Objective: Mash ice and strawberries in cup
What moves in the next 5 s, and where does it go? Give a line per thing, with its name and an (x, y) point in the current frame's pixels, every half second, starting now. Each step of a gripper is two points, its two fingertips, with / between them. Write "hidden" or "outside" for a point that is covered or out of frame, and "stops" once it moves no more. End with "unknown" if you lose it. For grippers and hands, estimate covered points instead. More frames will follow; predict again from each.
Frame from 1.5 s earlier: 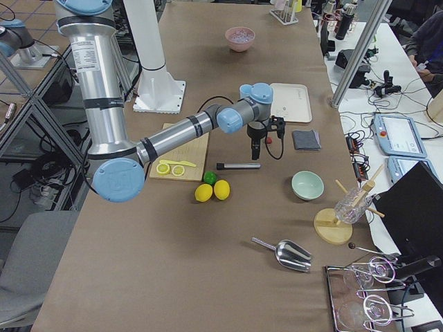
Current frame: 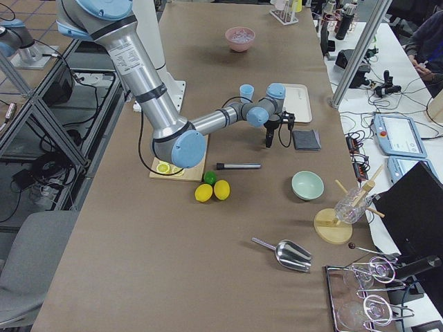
red strawberry: (269, 140) (263, 125) (258, 110) (254, 100) hidden hidden hidden hidden hidden hidden hidden
robot's right gripper: (269, 135)/(268, 147) (267, 138)/(266, 145) (267, 124)/(267, 128) (251, 92)/(251, 96) (247, 82)/(247, 87) (247, 77)/(246, 89) (251, 91)/(249, 104) (257, 113)/(257, 126) (254, 136)/(256, 150) (251, 150)/(253, 165) (250, 155)/(251, 169)

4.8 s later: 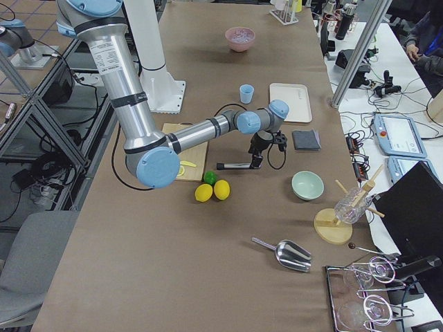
steel muddler with black tip: (238, 166) (238, 166) (238, 166) (238, 166) (248, 152) (258, 138) (261, 122) (258, 104) (255, 85) (253, 77) (253, 76)
robot's right gripper: (250, 154)/(251, 168) (250, 156)/(250, 171) (248, 160)/(248, 171) (247, 162)/(247, 171) (245, 164)/(246, 168) (258, 146)/(259, 150) (273, 113)/(275, 117) (270, 88)/(273, 92) (261, 73)/(264, 77) (256, 65)/(259, 68) (256, 63)/(259, 67)

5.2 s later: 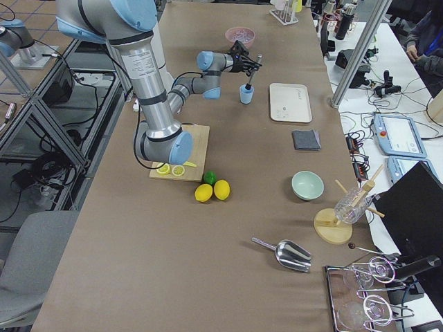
steel muddler with black tip: (253, 76) (253, 76) (253, 76) (253, 76) (251, 76) (249, 76) (246, 83) (241, 110) (244, 139) (247, 160) (245, 162)
robot's right gripper: (256, 66)/(258, 69) (254, 72)/(256, 75) (255, 60)/(258, 63) (256, 66)/(259, 69) (257, 66)/(260, 69) (258, 59)/(261, 62) (251, 80)/(251, 84) (249, 109)/(249, 113) (253, 141)/(253, 145) (255, 164)/(255, 168) (253, 166)/(253, 170)

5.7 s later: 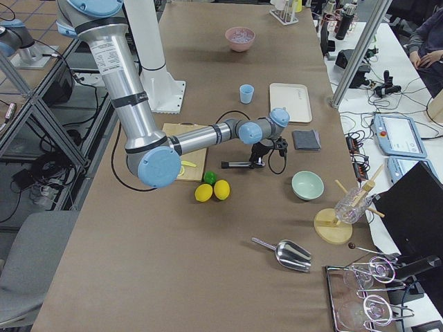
robot's right gripper: (251, 162)/(251, 168) (262, 151)/(263, 166) (276, 163)/(279, 181) (252, 199)/(252, 220) (223, 222)/(222, 246) (210, 226)/(206, 250) (209, 226)/(205, 251) (211, 224)/(207, 249) (214, 221)/(211, 246) (215, 218)/(213, 243) (216, 217)/(213, 241)

